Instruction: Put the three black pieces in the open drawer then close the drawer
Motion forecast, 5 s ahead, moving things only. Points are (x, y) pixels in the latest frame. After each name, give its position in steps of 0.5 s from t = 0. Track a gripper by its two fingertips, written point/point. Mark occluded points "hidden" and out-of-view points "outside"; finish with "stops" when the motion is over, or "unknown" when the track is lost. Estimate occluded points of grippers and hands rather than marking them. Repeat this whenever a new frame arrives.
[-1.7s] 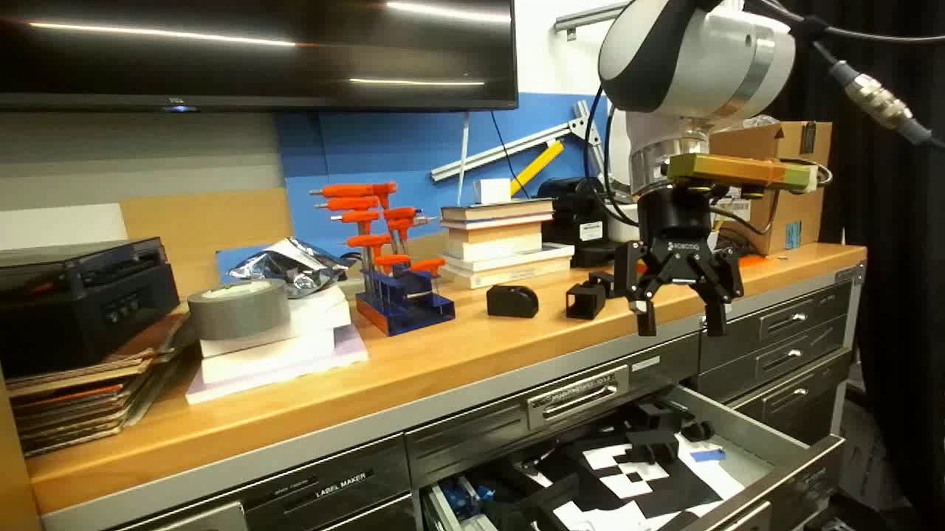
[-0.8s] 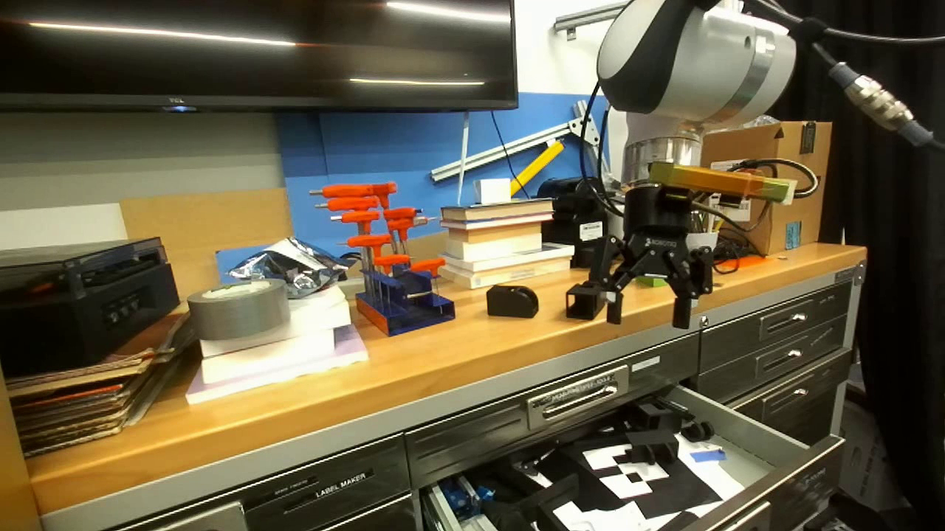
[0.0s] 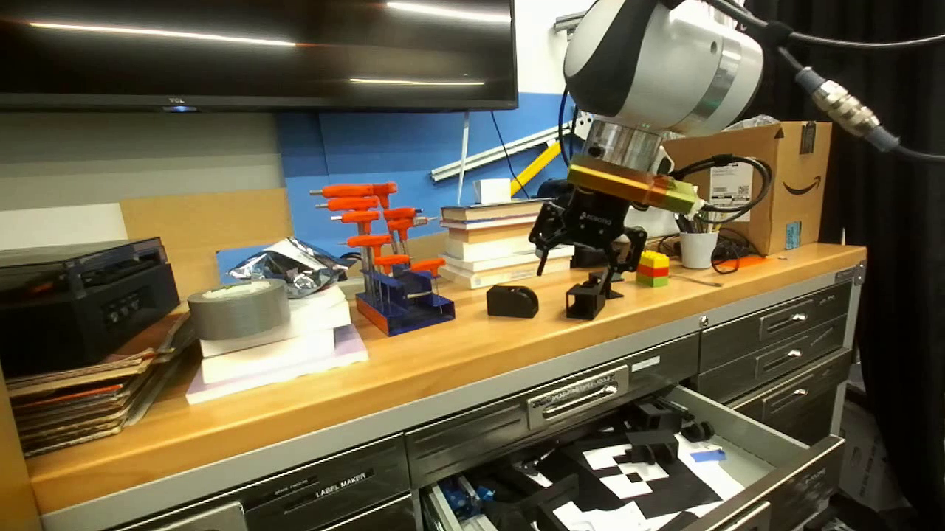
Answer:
black hollow rectangular piece: (586, 301) (586, 301) (586, 301) (586, 301) (589, 301) (613, 304) (636, 307) (647, 346) (657, 384) (672, 405) (691, 415)
gripper: (599, 292)/(542, 276) (600, 283)/(545, 270) (615, 283)/(561, 276) (606, 298)/(555, 292) (604, 307)/(569, 304) (613, 309)/(582, 306) (655, 318)/(621, 312) (687, 381)/(650, 369) (679, 416)/(650, 397) (702, 414)/(677, 393) (736, 433)/(709, 414)

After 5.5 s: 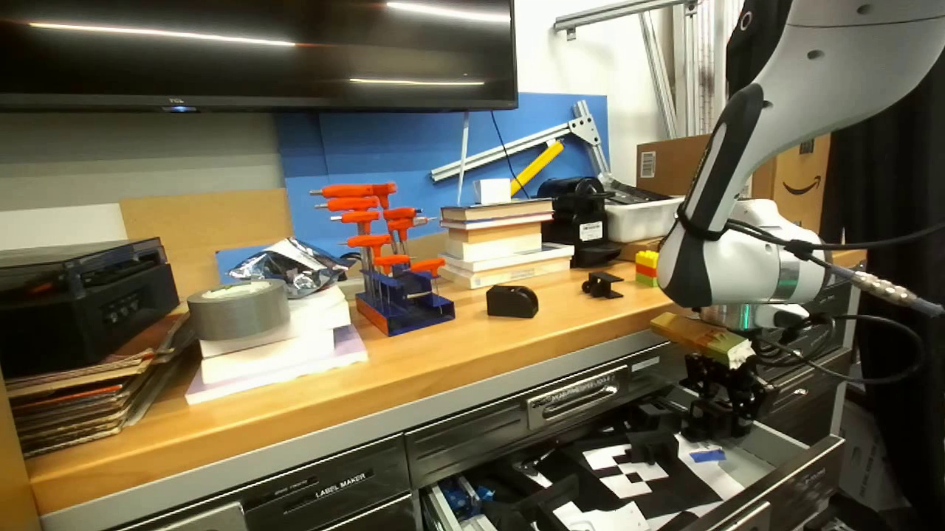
black hollow rectangular piece: (710, 425) (710, 434) (710, 443) stops
gripper: (740, 436)/(710, 419) (735, 430)/(685, 405) (726, 401)/(674, 375) (718, 351)/(660, 327) (654, 288)/(601, 265) (633, 267)/(580, 259) (648, 253)/(599, 260) (631, 272)/(591, 280) (631, 276)/(590, 281) (643, 282)/(600, 286) (642, 285)/(599, 290)

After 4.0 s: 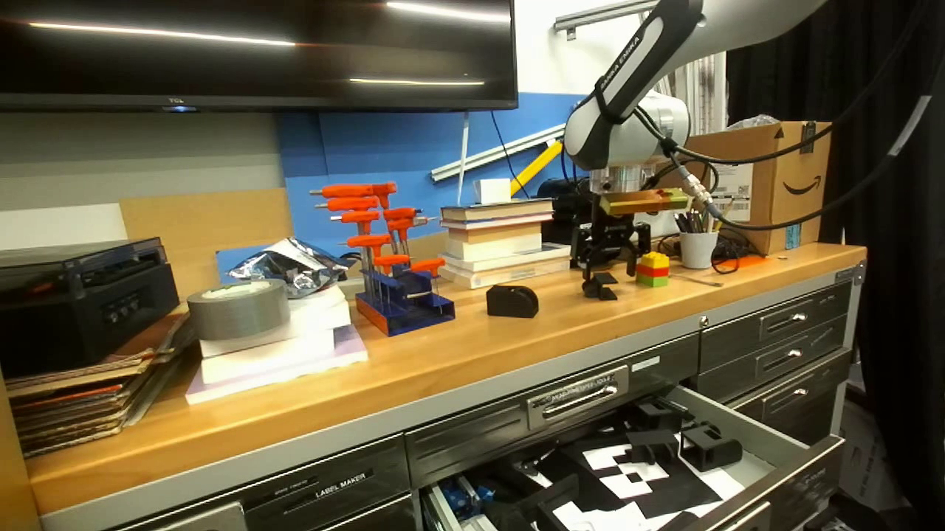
black clamp piece with knob: (600, 286) (602, 286) (605, 286) (607, 286) (613, 286) (619, 289) (634, 301) (655, 352) (656, 415) (642, 446) (627, 460)
gripper: (631, 276)/(590, 281) (643, 282)/(600, 286) (642, 285)/(599, 290) (634, 293)/(605, 296) (630, 293)/(610, 295) (636, 293)/(615, 295) (656, 310)/(631, 311) (679, 355)/(650, 355) (681, 415)/(650, 414) (674, 461)/(643, 458) (649, 478)/(620, 475)

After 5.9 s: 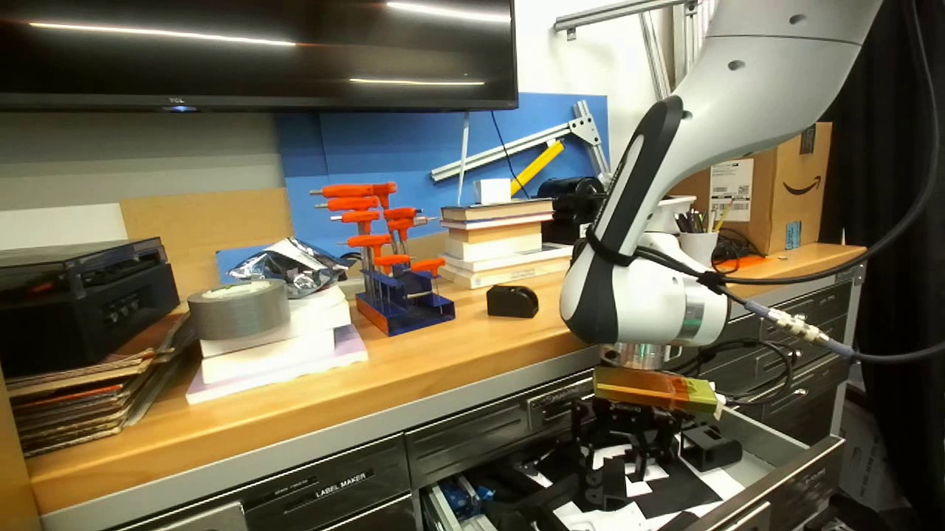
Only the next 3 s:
gripper: (638, 477)/(590, 470) (646, 466)/(585, 455) (660, 435)/(596, 423) (638, 359)/(579, 348) (640, 301)/(583, 301) (629, 276)/(580, 297) (591, 258)/(556, 286)

